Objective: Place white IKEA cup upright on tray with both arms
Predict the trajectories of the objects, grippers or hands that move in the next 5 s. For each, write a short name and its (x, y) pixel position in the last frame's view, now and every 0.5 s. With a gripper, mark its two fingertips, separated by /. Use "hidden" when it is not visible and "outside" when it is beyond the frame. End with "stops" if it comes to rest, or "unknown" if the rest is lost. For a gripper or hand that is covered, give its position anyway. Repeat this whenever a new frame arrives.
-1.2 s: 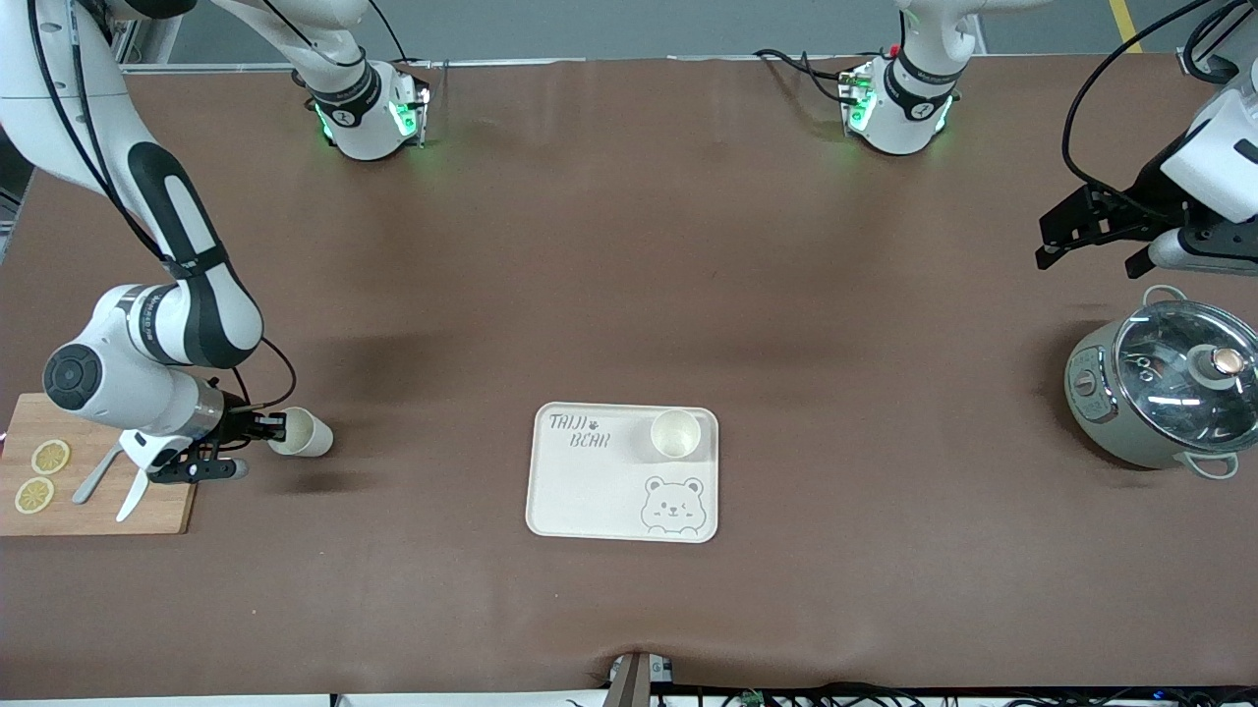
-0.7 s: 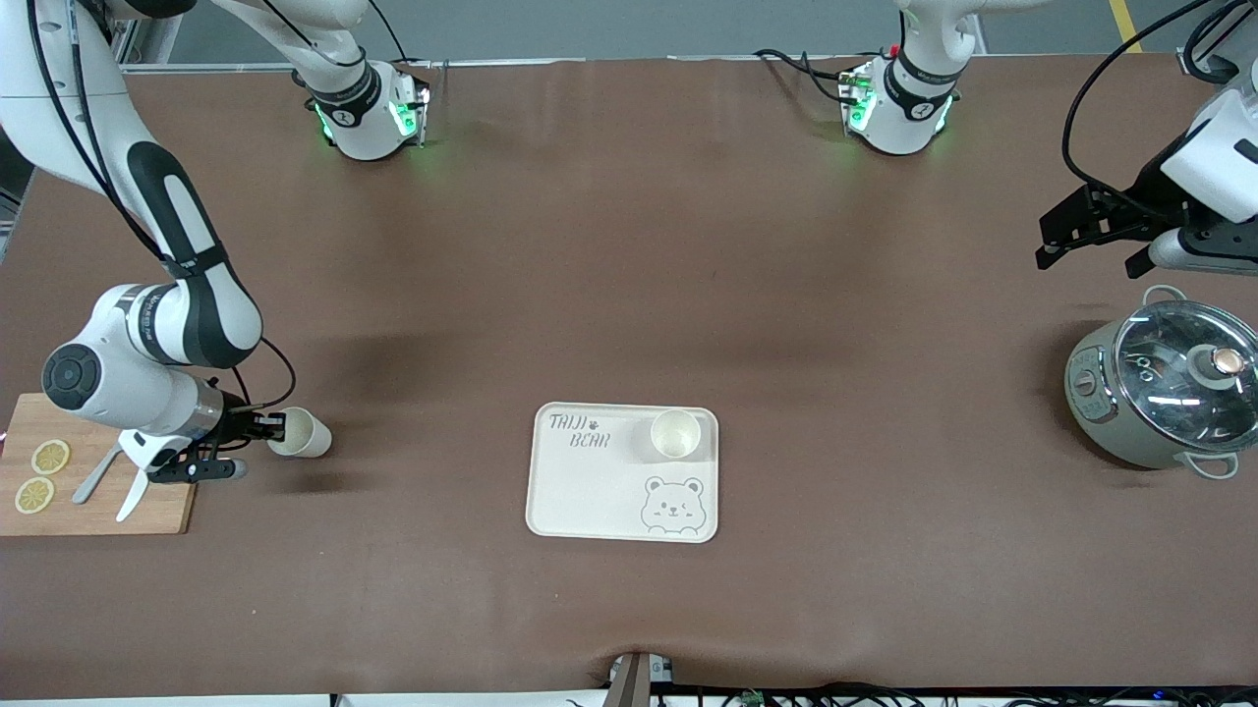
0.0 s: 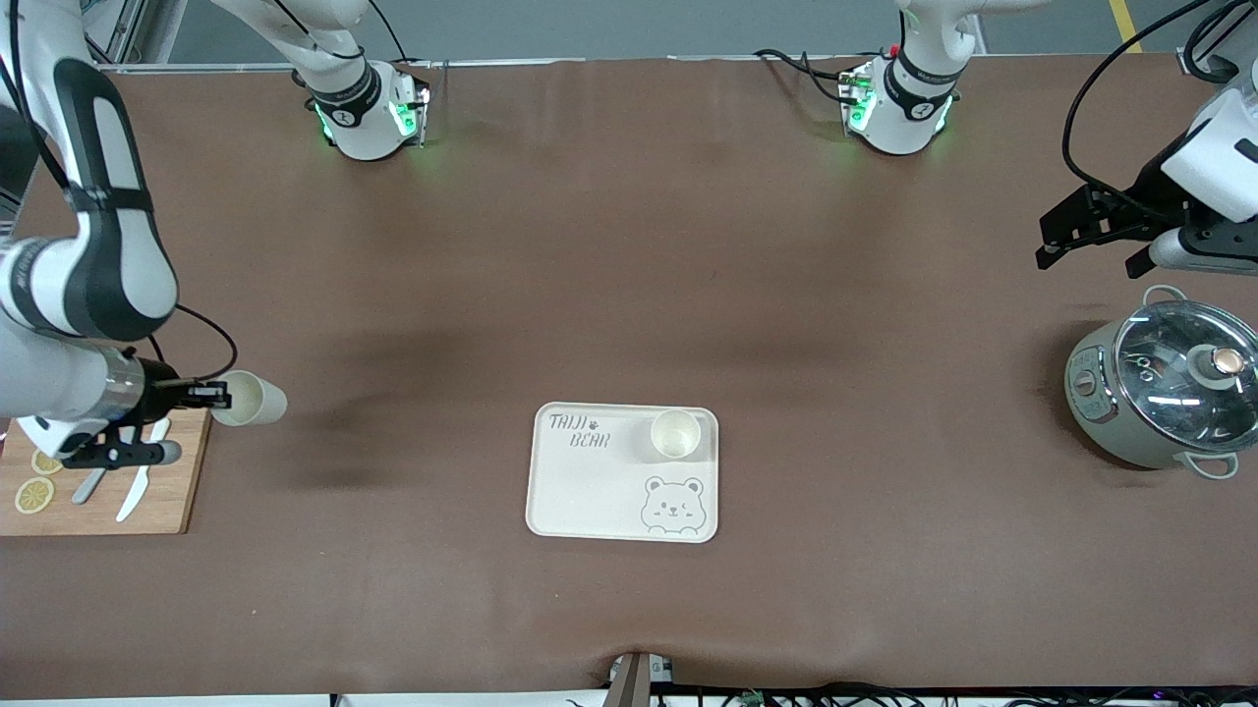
white cup: (252, 401) (263, 381) (366, 375) (472, 379) (532, 404) (548, 449) (560, 452) (557, 462) (564, 467) stops
robot's right gripper: (225, 401)/(227, 401) (237, 378)/(239, 378) (343, 370)/(345, 370) (461, 365)/(463, 366) (516, 391)/(518, 392) (528, 439)/(530, 440) (541, 442)/(543, 443) (541, 455)/(543, 456) (548, 457)/(550, 458) (551, 457)/(553, 458) (531, 448)/(568, 466)

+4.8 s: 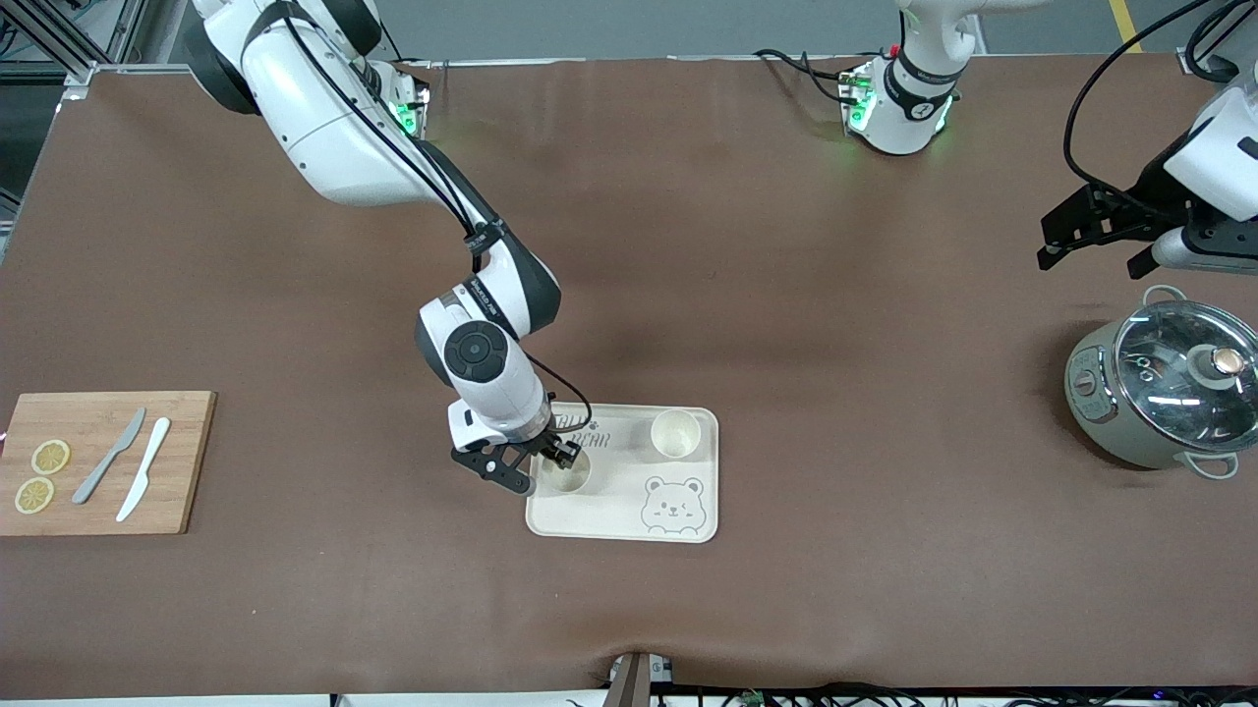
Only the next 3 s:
robot's right gripper: (540, 452)/(563, 463) (522, 449)/(569, 472) (494, 433)/(545, 459) (431, 373)/(492, 397) (217, 363)/(291, 367) (56, 301)/(140, 303) (67, 305)/(149, 310)

